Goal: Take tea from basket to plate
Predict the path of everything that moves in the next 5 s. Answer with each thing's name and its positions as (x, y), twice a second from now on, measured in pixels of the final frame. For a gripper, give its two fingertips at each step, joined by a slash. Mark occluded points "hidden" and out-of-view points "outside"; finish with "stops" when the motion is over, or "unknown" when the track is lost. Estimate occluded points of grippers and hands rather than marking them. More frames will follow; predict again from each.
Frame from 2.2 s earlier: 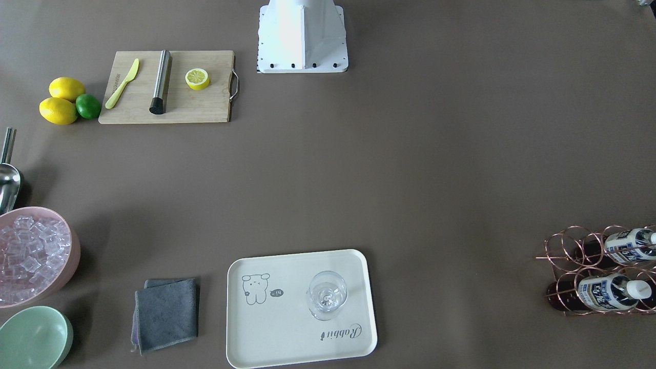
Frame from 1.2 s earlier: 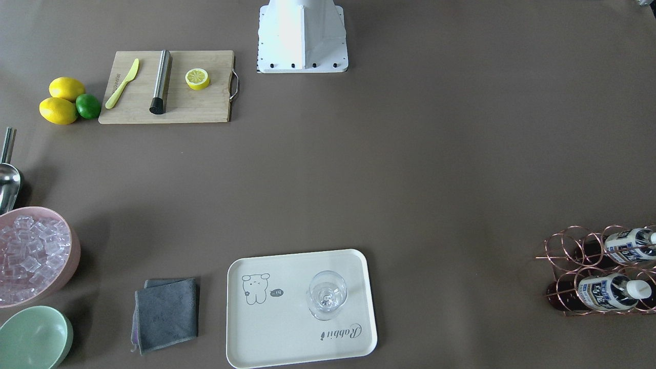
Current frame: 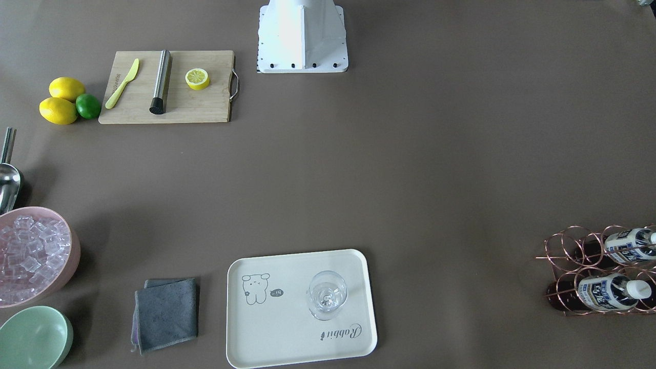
copper wire basket: (613, 269) (613, 264) (613, 259) (607, 244) (598, 220) (560, 202) (510, 187) (459, 172) (402, 141) (368, 130) (350, 138)
tea bottle with white cap: (598, 293) (599, 290) (600, 287) (592, 272) (575, 248) (532, 228) (474, 211) (417, 193) (358, 158) (325, 146) (309, 154)
tea bottle with white cap: (618, 248) (618, 243) (617, 239) (612, 223) (604, 198) (565, 180) (513, 164) (460, 149) (405, 120) (371, 110) (352, 117)
tea bottle with white cap: hidden hidden hidden hidden (646, 237) (612, 226) (561, 211) (510, 195) (448, 166) (411, 155) (393, 159)
robot's left gripper: outside outside outside outside outside outside (609, 150)/(601, 138) (515, 128)/(509, 116) (438, 96)/(435, 86) (376, 90)/(374, 81) (345, 94)/(344, 85)

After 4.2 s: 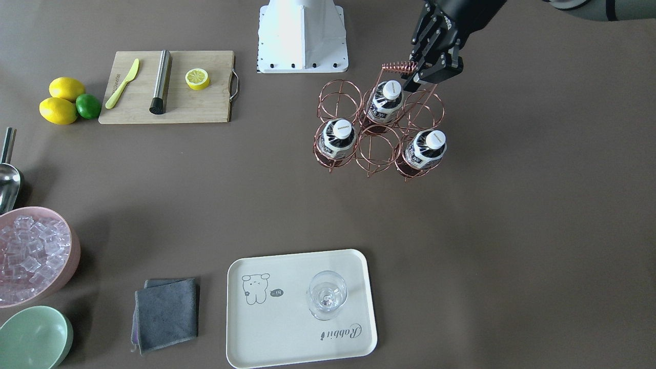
copper wire basket: (379, 126) (361, 133) (343, 141) (326, 148) (323, 145) (320, 142) (318, 140) stops
tea bottle with white cap: (335, 140) (319, 149) (302, 158) (286, 166) (284, 164) (281, 162) (280, 161) (280, 161) (280, 161) (280, 161) (278, 155)
tea bottle with white cap: (383, 106) (364, 113) (344, 120) (325, 127) (321, 124) (318, 122) (316, 120) stops
tea bottle with white cap: (422, 153) (404, 157) (386, 160) (368, 164) (365, 160) (362, 156) (360, 154) stops
robot's left gripper: (410, 95)/(408, 85) (360, 90)/(359, 81) (341, 97)/(339, 88) (332, 104)/(330, 94) (325, 107)/(323, 98) stops
robot's right gripper: outside outside outside (34, 142)/outside (124, 150)/(85, 190) (207, 141)/(174, 181) (256, 133)/(223, 171) (282, 125)/(252, 161) (294, 122)/(265, 155) (294, 137)/(275, 160) (293, 150)/(282, 161)

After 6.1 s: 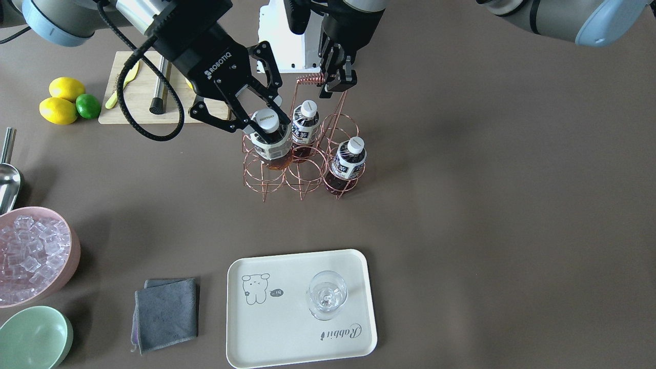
copper wire basket: (303, 150) (305, 139) (331, 144) (400, 167) (469, 189) (547, 200) (578, 219) (602, 239) (617, 253) stops
tea bottle with white cap: (272, 138) (256, 191) (265, 266) (259, 283) (253, 300) stops
tea bottle with white cap: (304, 128) (305, 120) (332, 124) (400, 144) (468, 164) (547, 173) (583, 193) (611, 216) (629, 231) stops
tea bottle with white cap: (346, 165) (347, 157) (379, 162) (454, 181) (529, 201) (608, 216) (630, 239) (643, 264) (650, 277) stops
robot's left gripper: (323, 102)/(321, 93) (323, 96)/(321, 87) (350, 97)/(346, 87) (431, 114)/(425, 104) (542, 136)/(532, 125) (652, 155)/(641, 143) outside outside outside outside outside
robot's right gripper: (287, 123)/(271, 139) (268, 177)/(250, 193) (276, 264)/(258, 278) (272, 290)/(254, 303) (264, 299)/(248, 311) (271, 298)/(252, 312) (282, 282)/(237, 315) (281, 264)/(232, 302) (201, 213)/(143, 247) (63, 183)/(0, 200) outside

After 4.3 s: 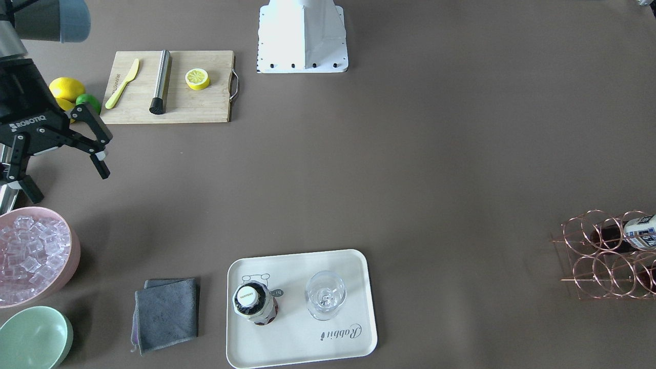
robot's right gripper: (107, 180)/(46, 203) outside outside outside outside stops

